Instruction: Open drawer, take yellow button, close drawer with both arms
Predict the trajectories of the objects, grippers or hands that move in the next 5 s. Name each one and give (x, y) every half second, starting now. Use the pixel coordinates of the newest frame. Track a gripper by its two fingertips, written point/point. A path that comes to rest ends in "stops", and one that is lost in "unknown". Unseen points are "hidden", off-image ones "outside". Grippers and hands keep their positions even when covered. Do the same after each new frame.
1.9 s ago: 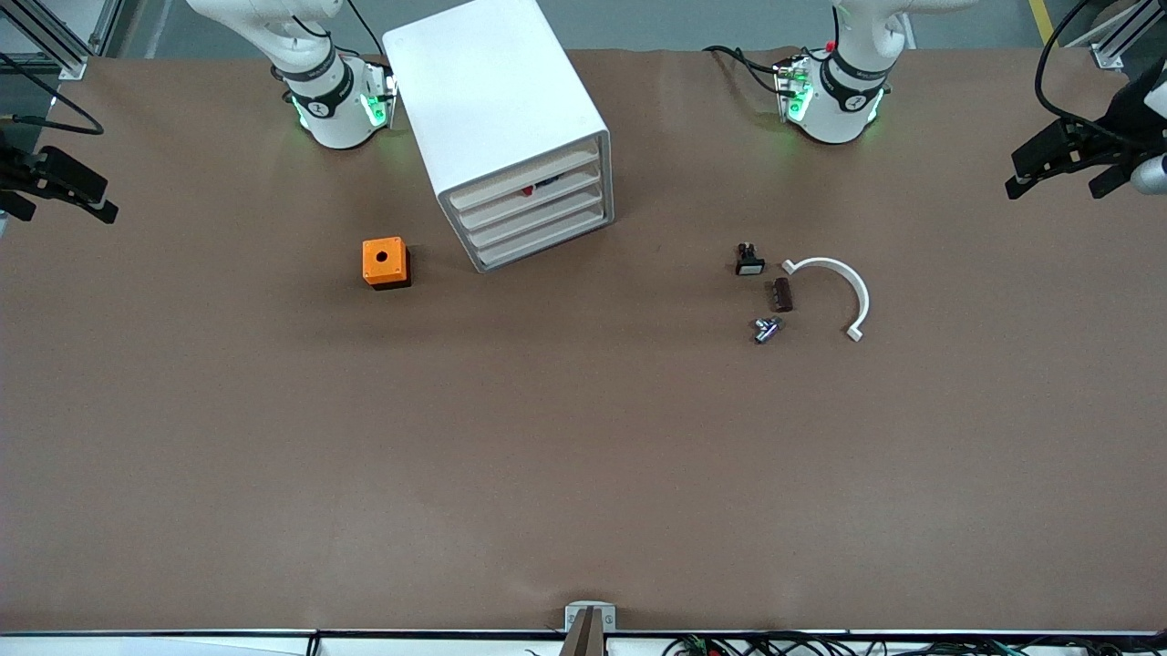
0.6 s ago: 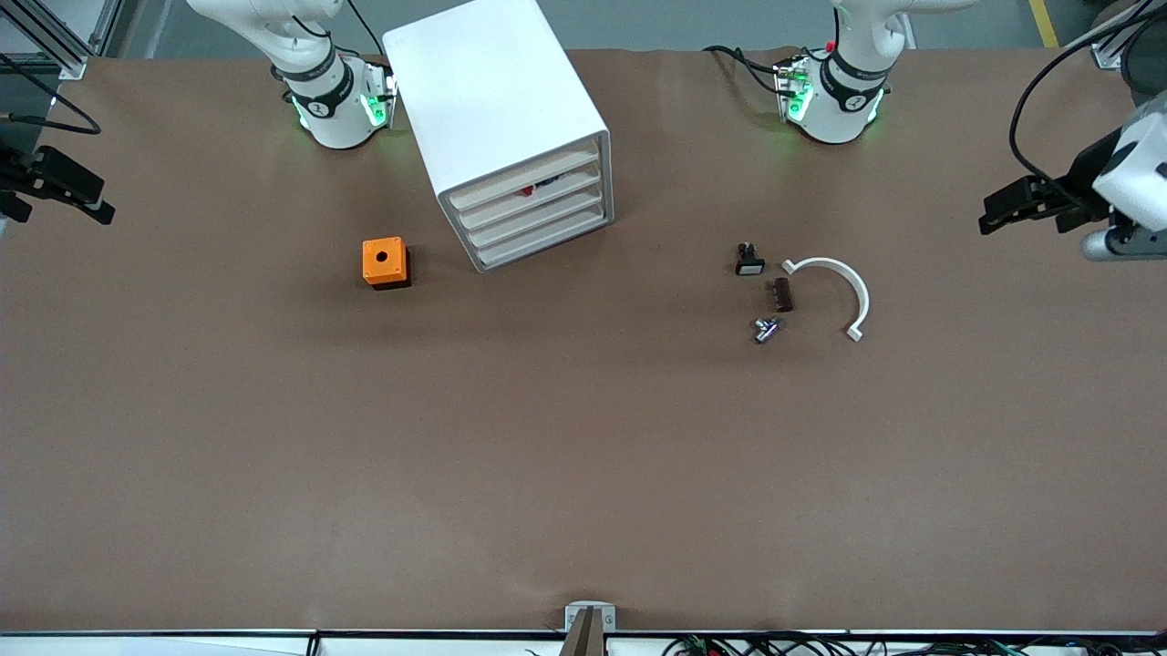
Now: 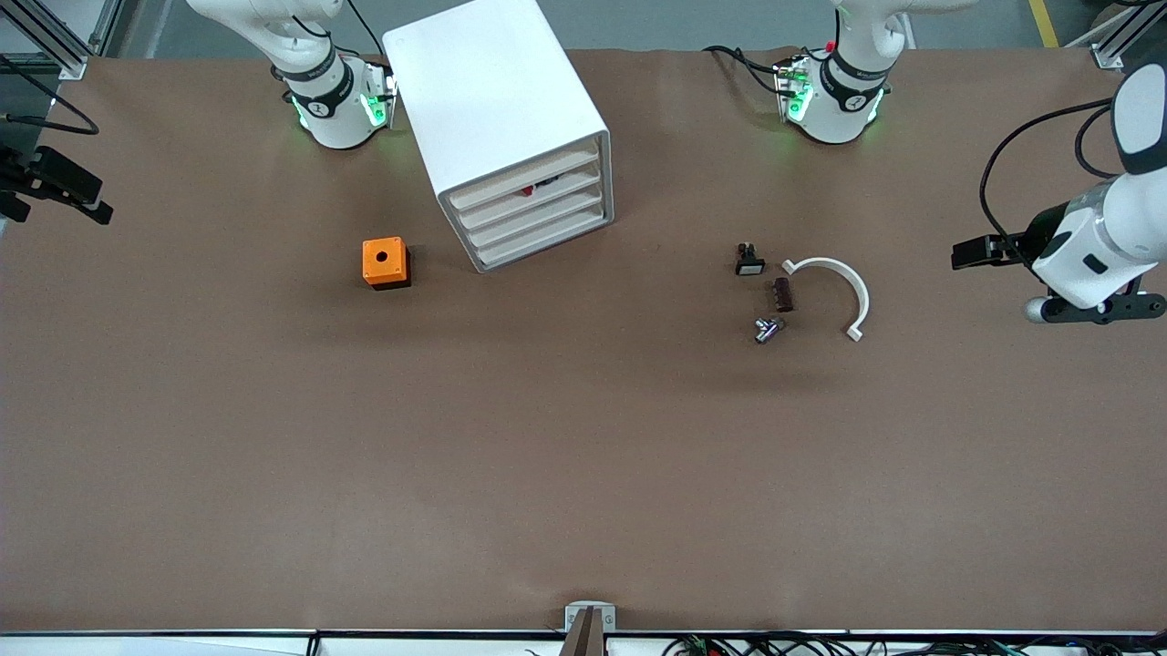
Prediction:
robot's left gripper: (956, 264)/(1022, 260) (913, 292)/(968, 261) (844, 300)/(882, 254) (796, 312)/(812, 256) (729, 287)/(736, 235) (675, 259)/(680, 214) (632, 229)/(638, 188) (601, 203)/(604, 179) (591, 201)/(592, 187) (577, 182)/(578, 168) (570, 162)/(571, 148)
robot's right gripper: (29, 215)/(106, 218) (29, 215)/(106, 218) (29, 215)/(106, 218) (23, 214)/(102, 217) (15, 213)/(94, 217) (79, 274)/(147, 277) (89, 287)/(154, 291) (89, 289)/(154, 294) (91, 287)/(155, 296) (95, 284)/(157, 298) (101, 284)/(161, 298)

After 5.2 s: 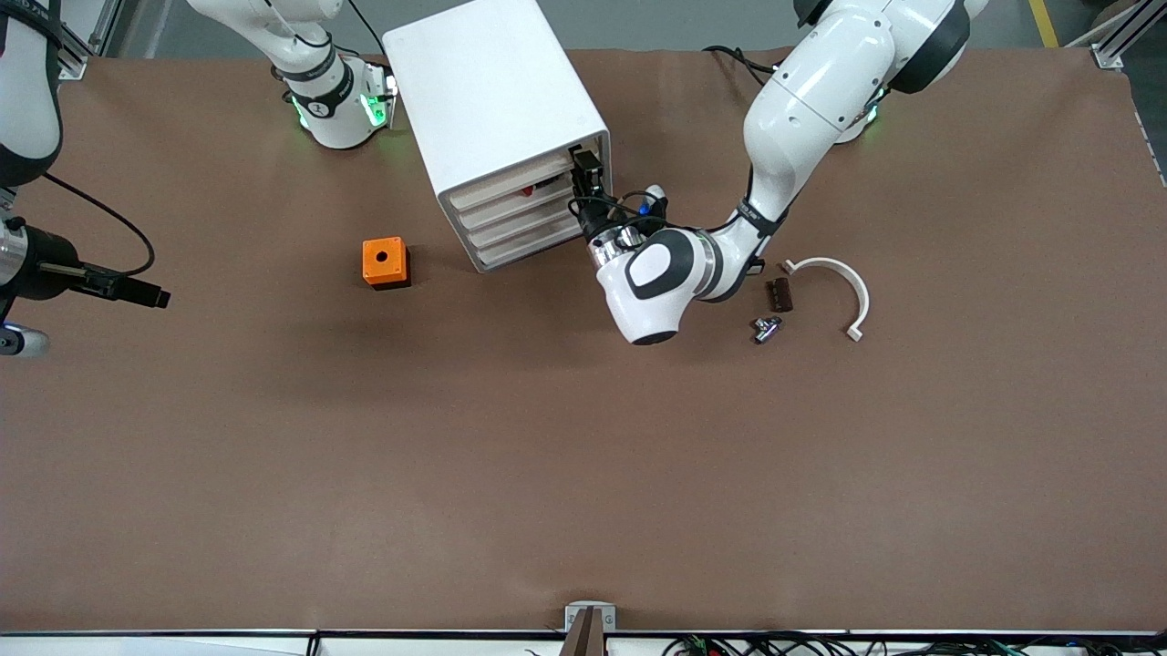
white cabinet drawer: (501, 124) (501, 124) (501, 124) (512, 148) (525, 178) (538, 204) (542, 213) stops
yellow button with black body: hidden hidden hidden hidden (565, 173) (578, 195) stops
robot's left gripper: (570, 155)/(571, 142) (572, 141)/(572, 138) (572, 142)/(572, 139) (577, 152)/(577, 150) (597, 189)/(598, 187) (616, 218)/(617, 215) (617, 231)/(619, 216) (615, 251)/(628, 214) (621, 261)/(647, 219) (626, 269)/(660, 225) (628, 276)/(670, 235)
robot's right gripper: (103, 283)/(162, 299) (109, 282)/(168, 301) (143, 282)/(200, 304) (257, 231)/(312, 264) (365, 234)/(416, 269) (448, 260)/(496, 295) (503, 255)/(545, 289) (524, 234)/(566, 268) (534, 212)/(575, 246) (548, 197)/(588, 232) (559, 187)/(598, 222)

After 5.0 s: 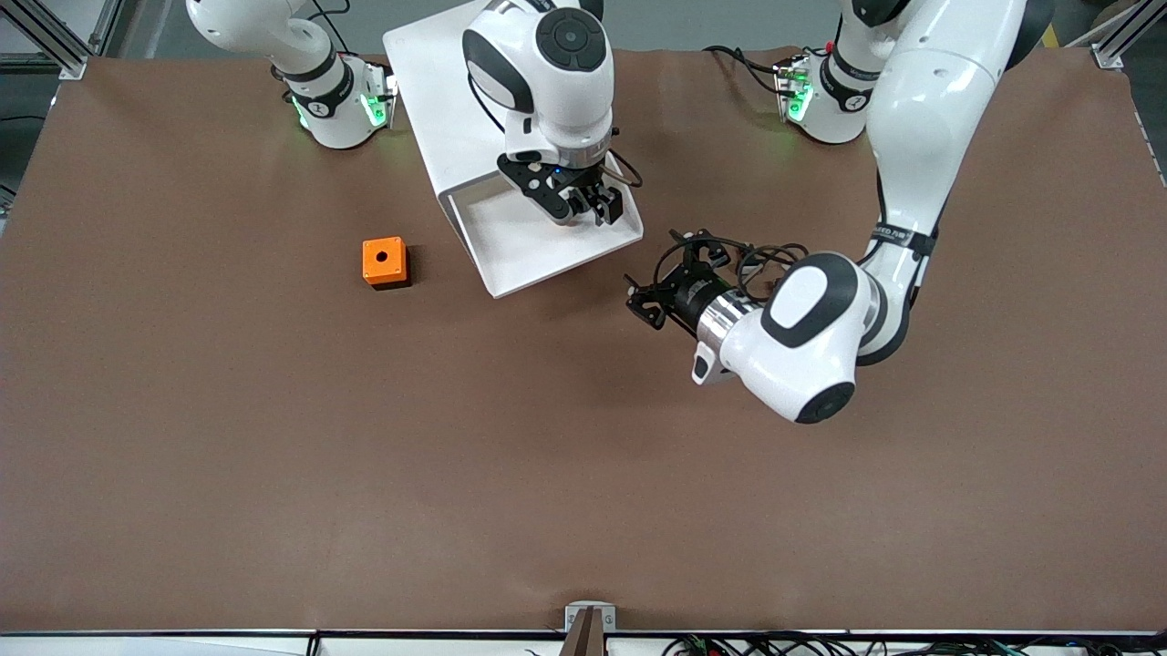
white cabinet drawer: (542, 213) (542, 213) (542, 213) (542, 213) (542, 213) (542, 213) (542, 213) (541, 213) (540, 211) (537, 205) (528, 186)
yellow button with black body: (580, 200) (580, 200) (580, 200) (581, 204) (583, 210) (580, 216) (484, 232) (322, 290) (218, 340) (145, 381) (164, 393)
robot's left gripper: (628, 276)/(669, 235) (619, 310)/(663, 273) (614, 326)/(661, 295) (611, 338)/(658, 309) (609, 337)/(656, 308) (604, 331)/(651, 303) (601, 322)/(649, 295) (584, 296)/(632, 273) (579, 279)/(628, 257) (570, 267)/(620, 247) (560, 252)/(609, 234)
robot's right gripper: (559, 187)/(598, 222) (565, 187)/(603, 222) (564, 188)/(602, 224) (567, 194)/(597, 223) (575, 203)/(592, 219) (578, 211)/(596, 227) (477, 216)/(501, 228) (259, 305)/(285, 316) (138, 364)/(161, 372) (139, 377)/(160, 384) (157, 391)/(177, 396)

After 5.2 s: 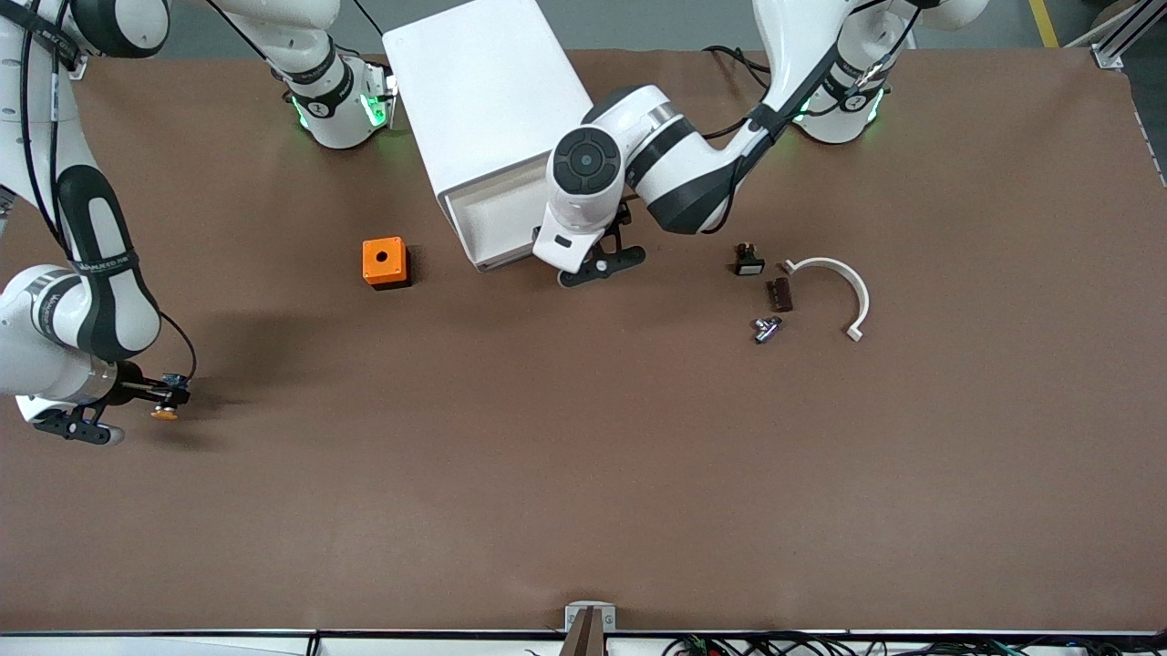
white cabinet drawer: (525, 180) (516, 156) (505, 133) (503, 127) stops
robot's left gripper: (555, 245)/(605, 229) (544, 225)/(593, 211) (536, 212)/(586, 200) (530, 201)/(580, 190) (529, 197)/(578, 187) (532, 201)/(580, 190) (575, 265)/(623, 244) (627, 311)/(672, 282) (687, 347)/(728, 309) (733, 351)/(780, 318) (799, 325)/(856, 300)
robot's right gripper: (160, 391)/(179, 396) (158, 390)/(190, 398) (145, 392)/(189, 402) (123, 388)/(175, 395) (78, 341)/(139, 345) (52, 301)/(124, 300) (20, 289)/(96, 290) (12, 265)/(92, 265) (5, 248)/(81, 251) outside/(66, 267) outside/(59, 247)

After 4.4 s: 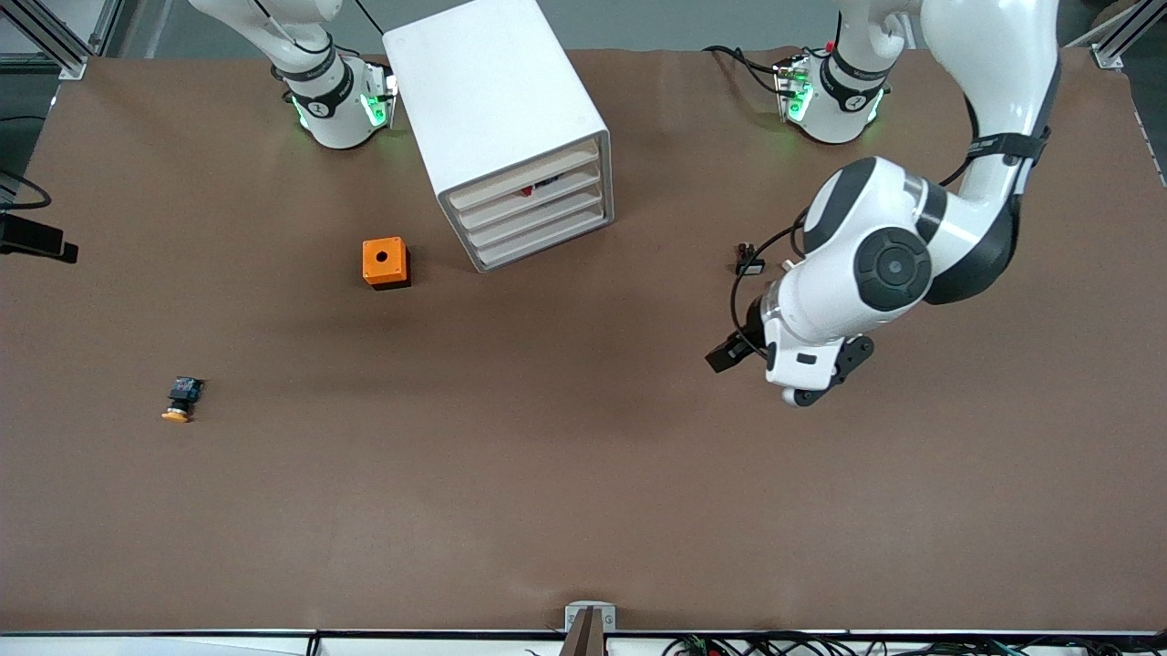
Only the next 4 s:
robot's left gripper: (716, 356)/(760, 321) (788, 325)/(844, 299) (827, 321)/(888, 302) (909, 291)/(978, 282) (986, 230)/(1056, 223) (1006, 228)/(1079, 223) (1018, 214)/(1099, 211) (1015, 199)/(1095, 197) (1013, 201)/(1093, 198)
robot's right gripper: outside/(72, 255) outside/(62, 254) outside/(63, 242) outside/(66, 218) (13, 176)/(92, 174) (43, 188)/(121, 183) stops

